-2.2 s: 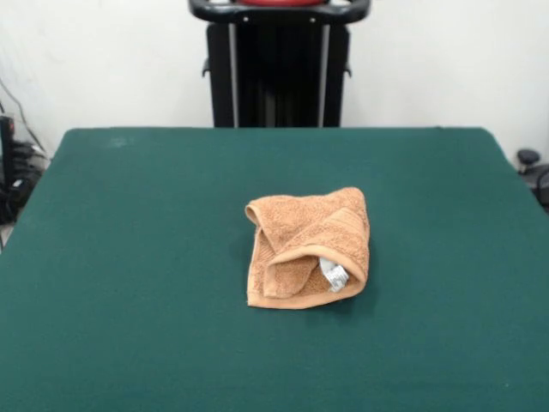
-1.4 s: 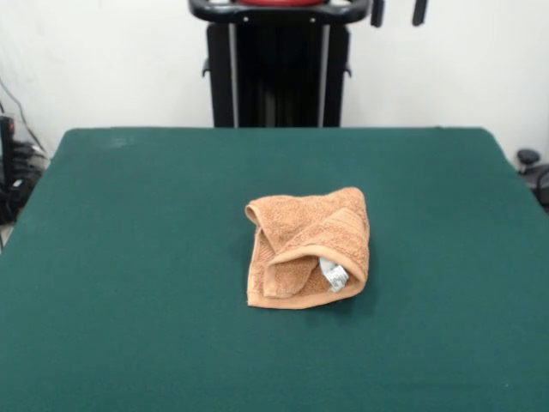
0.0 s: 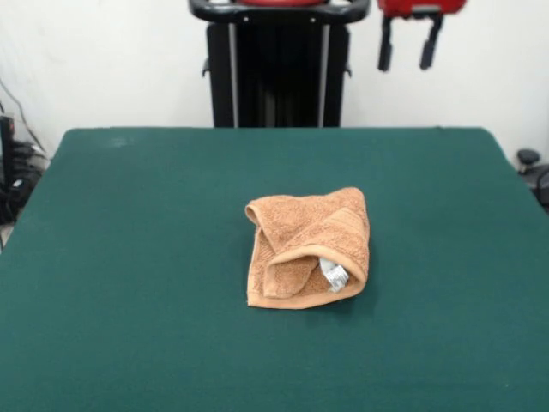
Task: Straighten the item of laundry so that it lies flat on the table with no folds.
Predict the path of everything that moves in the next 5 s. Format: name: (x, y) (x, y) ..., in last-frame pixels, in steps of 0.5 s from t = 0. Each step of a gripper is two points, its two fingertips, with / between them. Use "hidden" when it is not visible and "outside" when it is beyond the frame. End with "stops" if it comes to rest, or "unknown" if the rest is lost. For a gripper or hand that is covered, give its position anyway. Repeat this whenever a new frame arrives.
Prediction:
gripper: (423, 69)/(392, 71) (479, 125)/(445, 128) outside/(515, 164) outside/(528, 171) (467, 217)/(414, 219) (346, 256)/(291, 253) (353, 252)/(297, 248) (354, 254)/(297, 250) (324, 254)/(265, 249) (272, 269)/(211, 263) (241, 258)/(184, 249)

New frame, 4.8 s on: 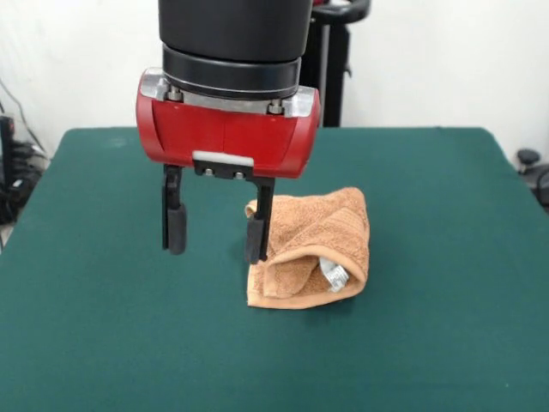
gripper: (247, 268)/(188, 260) (236, 229)/(185, 221) (226, 206)/(181, 199) (246, 211)/(201, 205) (298, 214)/(252, 210) (319, 218)/(274, 215) (315, 254)/(272, 251) (313, 297)/(274, 295) (309, 304)/(272, 303) (289, 292)/(252, 290) (253, 255)/(212, 251)

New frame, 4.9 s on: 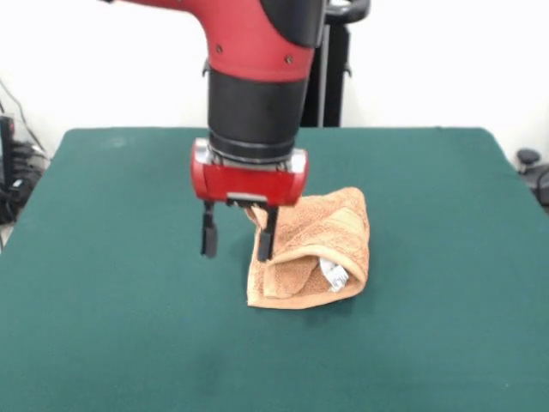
gripper: (257, 263)/(217, 259) (250, 232)/(210, 228) (251, 208)/(214, 204) (251, 207)/(216, 204) (266, 218)/(232, 216) (296, 230)/(264, 229) (298, 235)/(266, 235) (297, 252)/(265, 251) (290, 262)/(290, 262) (289, 265)/(289, 265) (287, 267)/(287, 267)

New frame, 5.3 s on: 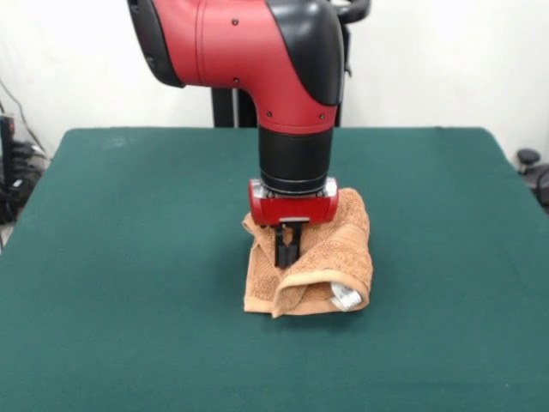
orange towel: (311, 257) (315, 259) (315, 260) (315, 264) (316, 269) (316, 270) (316, 270) (316, 267) (318, 254) (314, 217) (303, 207)
gripper: (287, 267)/(287, 267) (298, 270)/(266, 271) (296, 272)/(265, 272) (296, 291)/(263, 292) (296, 295)/(264, 296) (289, 297)/(289, 297) (289, 298)/(289, 298) (288, 296)/(288, 296) (289, 270)/(289, 270) (288, 180)/(288, 180) (292, 130)/(292, 130)

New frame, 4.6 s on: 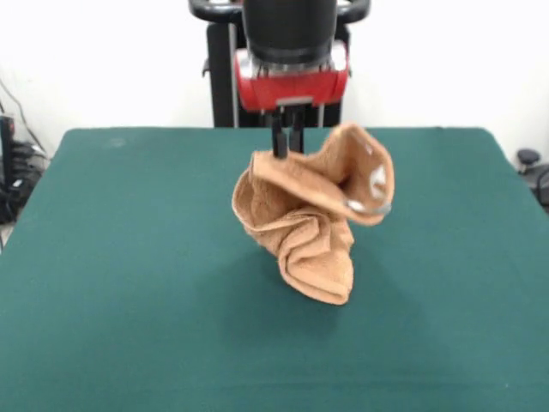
orange towel: (313, 208) (300, 207) (301, 203) (279, 157) (277, 148) (262, 156) (266, 157) (224, 170) (118, 185) (128, 220) (135, 234)
gripper: (290, 158)/(290, 158) (292, 129)/(292, 129) (293, 127)/(293, 127) (289, 71)/(289, 71) outside outside outside outside (101, 14)/(101, 14) (92, 92)/(92, 92) (108, 100)/(108, 100)

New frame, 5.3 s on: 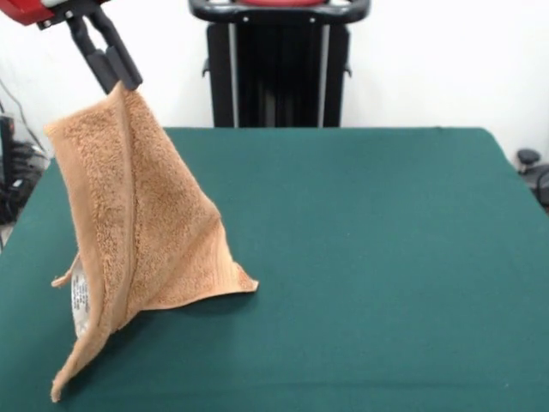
orange towel: (137, 223) (174, 221) (213, 191) (238, 173) (257, 181) (221, 164) (142, 153) (59, 159) (28, 159) (38, 139) (33, 163)
gripper: (125, 87)/(125, 87) (164, 56)/(164, 56) (193, 12)/(193, 12) outside outside outside outside outside outside outside outside

